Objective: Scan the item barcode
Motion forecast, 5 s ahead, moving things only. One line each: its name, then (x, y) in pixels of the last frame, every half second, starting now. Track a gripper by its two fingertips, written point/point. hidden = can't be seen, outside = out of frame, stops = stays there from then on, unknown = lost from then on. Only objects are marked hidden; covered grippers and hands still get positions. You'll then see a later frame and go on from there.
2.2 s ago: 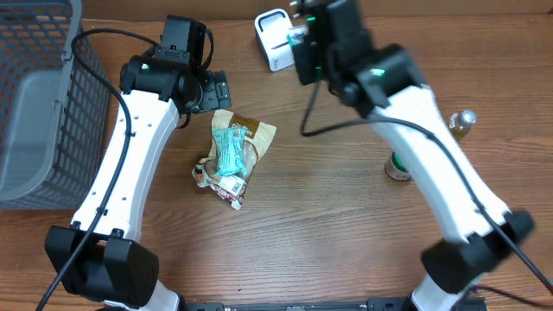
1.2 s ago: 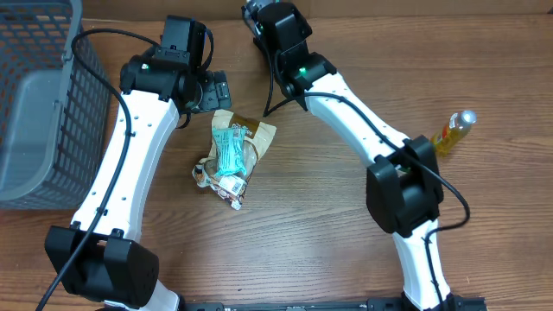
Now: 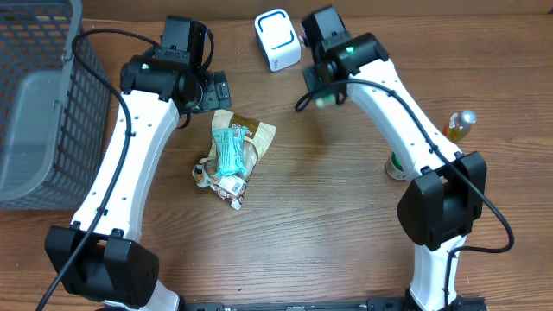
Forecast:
small teal tissue pack: (325, 96) (354, 139) (360, 137) (360, 137) (360, 137) (360, 137) (360, 137) hidden hidden hidden (360, 137)
flat teal wipes packet: (229, 151) (229, 151) (229, 151) (229, 151) (229, 151) (229, 151) (260, 152) (286, 167) (294, 174) stops
robot's right gripper: (327, 86)/(328, 86) (363, 128)/(365, 128) (362, 121)/(375, 123) (288, 127)/(309, 131) (239, 154)/(257, 158) (239, 160)/(240, 160) (266, 154)/(266, 154) (299, 169)/(299, 169) (292, 178)/(324, 176) (291, 167)/(329, 167) (287, 150)/(309, 153)

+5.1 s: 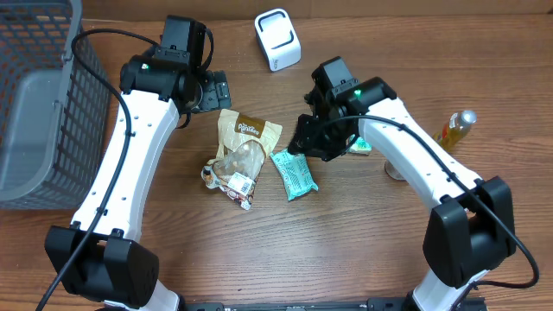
robot's right gripper: (292, 152)/(303, 154) (286, 155)/(286, 155) (284, 161)/(284, 161) (293, 171)/(293, 171) (298, 172)/(298, 172) (297, 172)/(297, 172) (295, 175)/(295, 175) (286, 182)/(286, 182) (285, 193)/(285, 194) (308, 166)/(326, 174) (308, 173)/(322, 181)

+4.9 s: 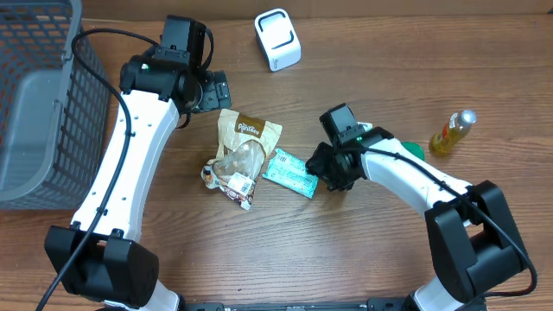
flat teal wipes packet: (290, 173) (290, 173) (289, 173) (286, 172) (286, 169) (293, 160) (299, 163) (305, 167) (311, 165) (314, 146) (304, 62)
robot's right gripper: (309, 171)/(324, 179) (304, 171)/(318, 179) (301, 176)/(316, 185) (296, 176)/(307, 182) (296, 174)/(306, 180) (305, 177)/(305, 178) (318, 152)/(318, 152) (323, 177)/(323, 177) (324, 180)/(324, 180) (340, 139)/(340, 139) (327, 58)/(327, 58)

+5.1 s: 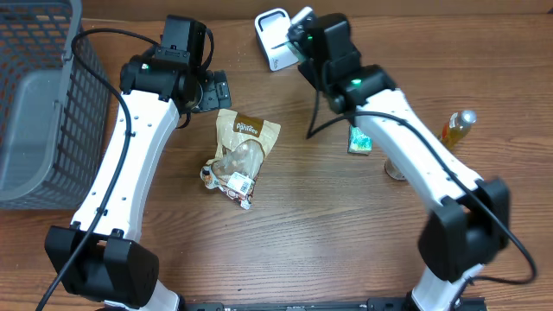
flat teal wipes packet: (302, 45) (297, 42) (292, 39) (287, 36) (281, 33) hidden (332, 137) (327, 157) (321, 161) (321, 161) (328, 161)
robot's right gripper: (320, 48)/(320, 48) (304, 22)/(304, 22) (298, 25)/(298, 25) (290, 43)/(290, 43) (289, 32)/(289, 32) (352, 62)/(352, 62) (337, 138)/(338, 138) (338, 159)/(338, 159) (340, 163)/(350, 171) (312, 152)/(312, 152) (293, 173)/(293, 173)

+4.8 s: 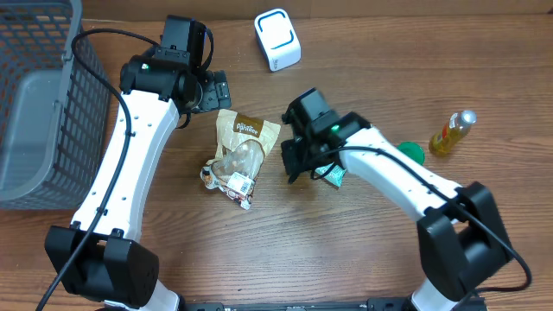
small teal tissue pack: hidden (362, 137) hidden hidden (390, 130) stops
flat teal wipes packet: (321, 161) (339, 162) (369, 154) stops
robot's right gripper: (287, 164)/(287, 164) (323, 162)/(323, 162) (341, 151)/(344, 151) (258, 116)/(289, 113) (251, 120)/(282, 115) stops

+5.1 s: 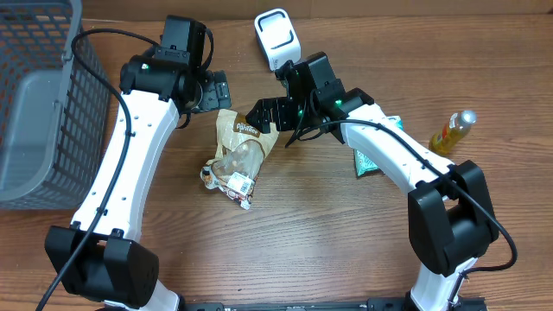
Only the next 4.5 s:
robot's right gripper: (251, 120)/(282, 115) (251, 120)/(282, 115) (251, 120)/(282, 115) (251, 120)/(282, 115) (251, 120)/(282, 115) (248, 115)/(280, 109) (247, 124)/(277, 120) (257, 135)/(289, 132) stops

